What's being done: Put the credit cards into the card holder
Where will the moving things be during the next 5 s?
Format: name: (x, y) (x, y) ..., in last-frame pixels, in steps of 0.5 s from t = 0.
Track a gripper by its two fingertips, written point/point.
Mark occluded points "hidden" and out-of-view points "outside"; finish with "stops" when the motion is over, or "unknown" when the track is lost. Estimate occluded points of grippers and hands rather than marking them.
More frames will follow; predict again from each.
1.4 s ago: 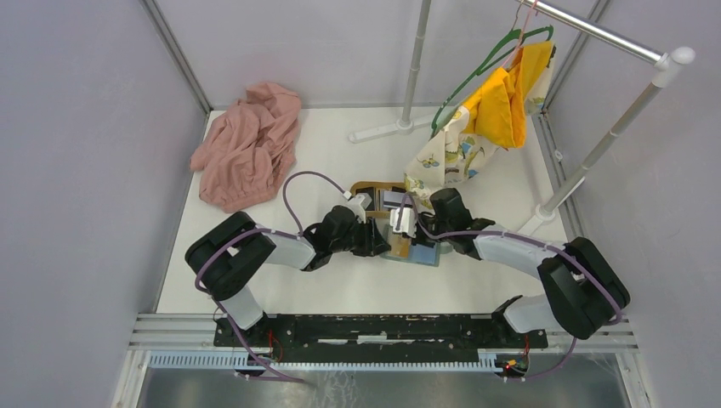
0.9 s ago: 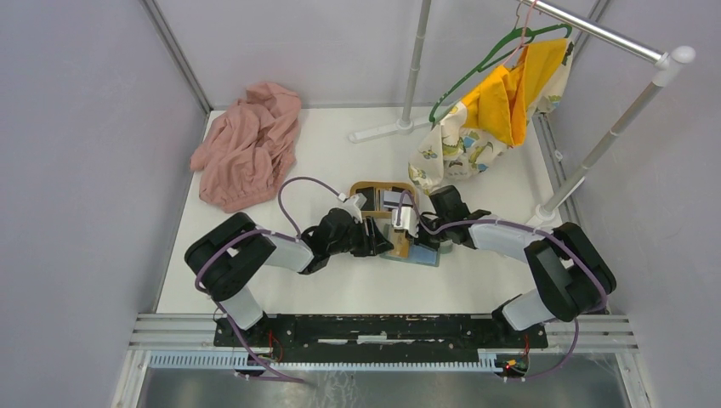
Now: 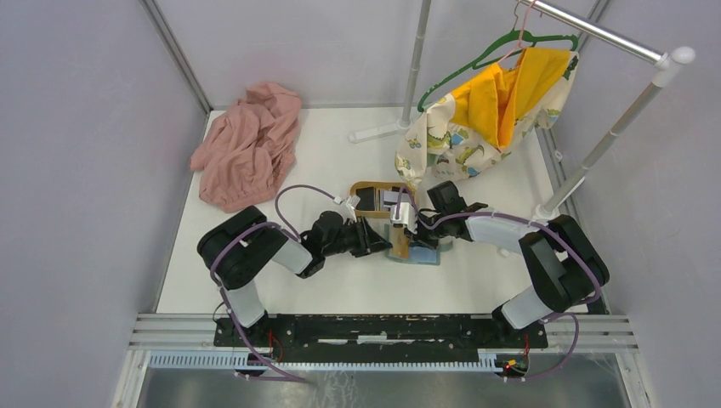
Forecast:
robot's left gripper: (389, 246)/(392, 245) (388, 247)/(388, 247) (382, 237)/(382, 237) (405, 246)/(405, 246) (389, 242)/(389, 242) (388, 246)/(388, 246) (412, 256)/(412, 256) (407, 252)/(417, 256) (391, 243)/(399, 247) (390, 253)/(402, 257) (398, 256)/(403, 257)
robot's right gripper: (408, 244)/(408, 244) (408, 246)/(408, 244) (417, 233)/(417, 229) (427, 230)/(427, 225) (437, 282)/(432, 273) (423, 273)/(422, 272) (421, 263)/(420, 262) (430, 267)/(428, 262) (431, 264)/(426, 236) (434, 263)/(437, 245) (429, 255)/(430, 252)

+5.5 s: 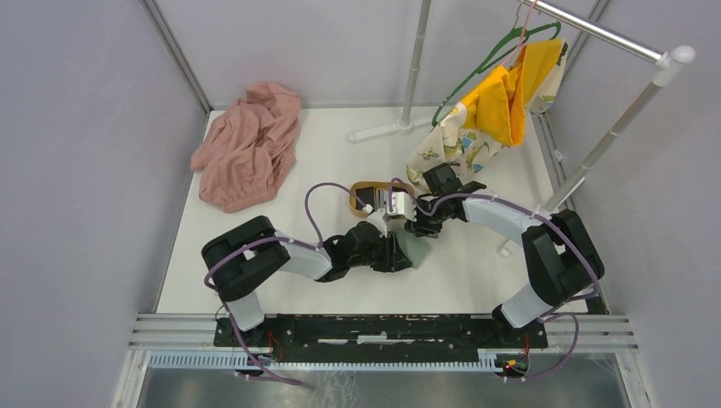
robot's left gripper: (403, 263)/(411, 264) (397, 253)/(398, 254) (398, 245)/(398, 245) stops
robot's right gripper: (417, 234)/(416, 221) (428, 248)/(428, 217) (418, 233)/(423, 222) (418, 228)/(420, 224) (419, 226)/(419, 225) (420, 225)/(420, 225) (417, 226)/(417, 226) (412, 238)/(412, 238) stops

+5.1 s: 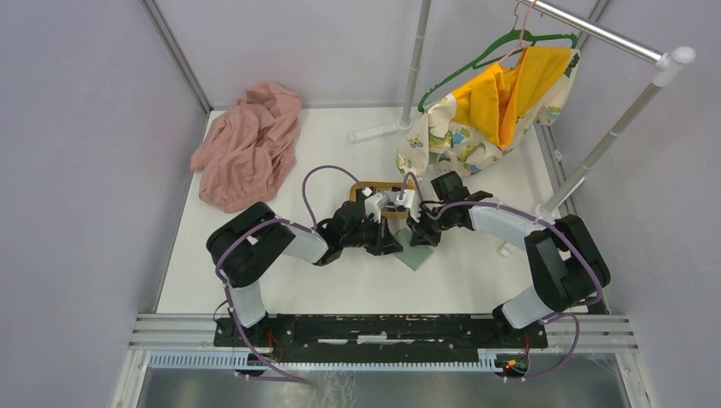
robot's right gripper: (411, 243)/(411, 243) (413, 249)/(413, 249) (416, 260)/(416, 250) (418, 239)/(417, 228) (418, 241)/(417, 230) (417, 238)/(417, 235) (417, 238)/(417, 238) (417, 246)/(417, 246) stops

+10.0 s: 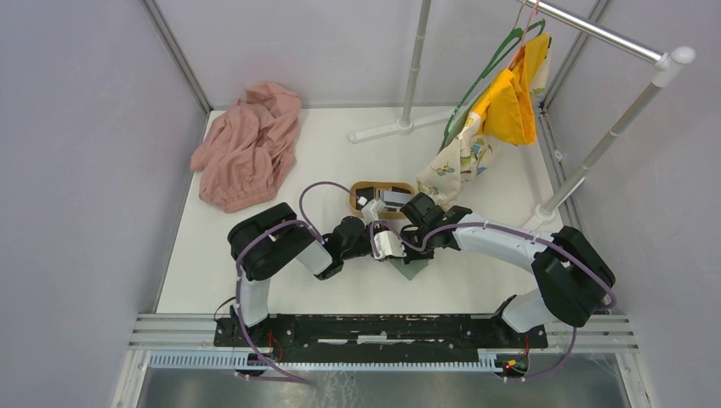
robot's left gripper: (409, 252)/(409, 252) (408, 252)/(408, 252) (396, 242)/(403, 244) (343, 202)/(369, 210) (322, 208)/(349, 215) (318, 209)/(346, 216) (311, 213)/(340, 219) (320, 211)/(350, 218) stops
robot's right gripper: (408, 257)/(408, 257) (408, 257)/(408, 257) (421, 255)/(418, 227) (434, 225)/(448, 193) (434, 202)/(456, 175) (430, 228)/(445, 198) (437, 217)/(454, 189) (446, 210)/(467, 183) stops

